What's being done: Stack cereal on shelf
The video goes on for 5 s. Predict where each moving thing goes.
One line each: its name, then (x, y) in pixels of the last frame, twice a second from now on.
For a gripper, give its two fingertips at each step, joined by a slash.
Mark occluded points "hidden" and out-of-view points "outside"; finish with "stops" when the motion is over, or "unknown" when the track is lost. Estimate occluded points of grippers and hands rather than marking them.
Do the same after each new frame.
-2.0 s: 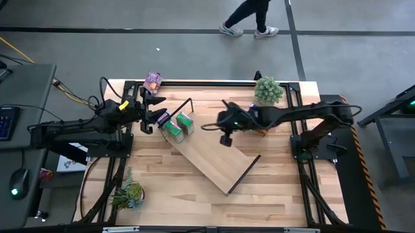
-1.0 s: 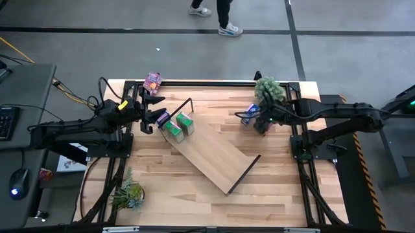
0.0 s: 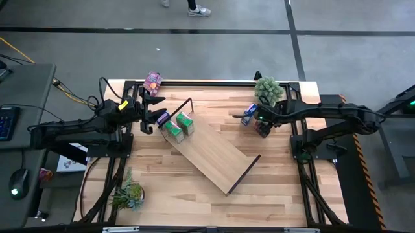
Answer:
pink cereal box: (263, 126) (262, 126) (262, 126) hidden hidden hidden hidden hidden hidden hidden (238, 159)
robot's right gripper: (262, 126)/(271, 117) (260, 129)/(268, 120) (261, 126)/(266, 121) (250, 125)/(254, 120) (240, 145)/(244, 140) (237, 154)/(241, 148) (238, 159)/(243, 154) (237, 161)/(242, 156) (235, 163)/(242, 155) (233, 155)/(241, 146) (228, 135)/(235, 125)

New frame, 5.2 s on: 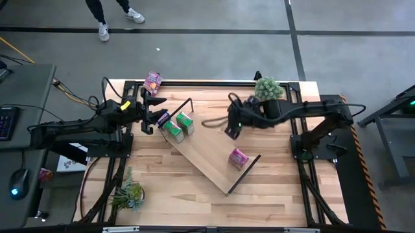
robot's left gripper: (167, 99)/(168, 109) (149, 72)/(157, 77) (145, 83)/(146, 83) (145, 90)/(145, 90) (147, 92)/(147, 92) (147, 96)/(147, 96) (146, 91)/(146, 91) (146, 90)/(146, 90) (147, 90)/(147, 90) (152, 85)/(152, 85) (153, 66)/(153, 66)
robot's right gripper: (228, 121)/(236, 112) (229, 97)/(237, 89) (227, 97)/(234, 88) (226, 97)/(234, 88) (224, 96)/(232, 88) (224, 97)/(231, 88) (224, 97)/(231, 88) (222, 97)/(229, 88) stops

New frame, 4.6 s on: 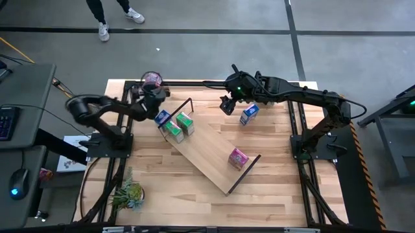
pink cereal box: (152, 84) (152, 84) (152, 84) (152, 84) (152, 85) (152, 85) (162, 91) (175, 97) (187, 107) (200, 132) (212, 157)
robot's left gripper: (151, 82)/(151, 82) (152, 59)/(152, 59) (155, 55)/(159, 57) (154, 73)/(162, 75) (154, 78)/(162, 80) (155, 79)/(158, 80) (157, 79)/(157, 79) (159, 67)/(159, 67) (189, 121)/(189, 121) (201, 172)/(201, 172) (212, 175)/(212, 175)
robot's right gripper: (220, 98)/(227, 89) (220, 98)/(227, 89) (220, 99)/(227, 89) (220, 98)/(227, 89) (219, 97)/(226, 88) (219, 97)/(225, 88) (219, 97)/(225, 88) (219, 97)/(225, 88) (225, 90)/(232, 80) (229, 90)/(236, 80) (228, 90)/(235, 80)

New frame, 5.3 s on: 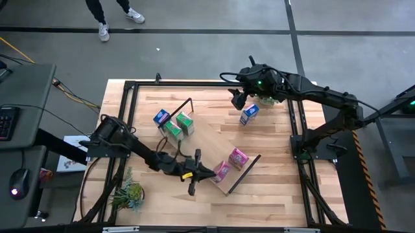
pink cereal box: (220, 172) (222, 170) (224, 168) stops
robot's left gripper: (216, 175)/(216, 175) (220, 173)/(220, 173) (220, 170)/(220, 170) (220, 167)/(220, 172) (219, 167)/(219, 174) (213, 166)/(213, 173) (213, 162)/(213, 162) (214, 164)/(214, 164) (216, 167)/(216, 167) (218, 173)/(218, 173) (220, 177)/(220, 177)

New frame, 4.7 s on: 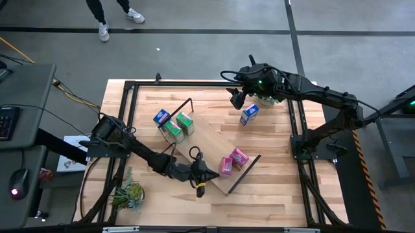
robot's left gripper: (219, 176)/(219, 176) (221, 176)/(221, 176) (221, 180)/(221, 180) (218, 167)/(218, 167) (219, 169)/(219, 169) (224, 172)/(224, 172) (226, 176)/(226, 176) (227, 172)/(227, 172) (224, 178)/(224, 178) (210, 147)/(210, 147) (222, 156)/(222, 156)

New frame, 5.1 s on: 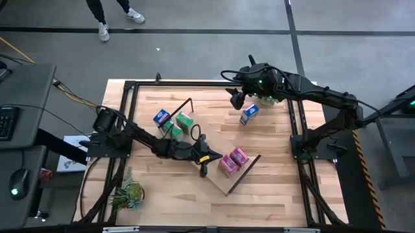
robot's left gripper: (222, 157)/(222, 157) (224, 160)/(224, 160) (210, 142)/(210, 142) (167, 102)/(169, 104) (154, 99)/(161, 106) (156, 110)/(162, 115) (157, 111)/(163, 116) (150, 106)/(157, 112) (151, 101)/(158, 107) (151, 104)/(158, 109) (151, 102)/(160, 110)

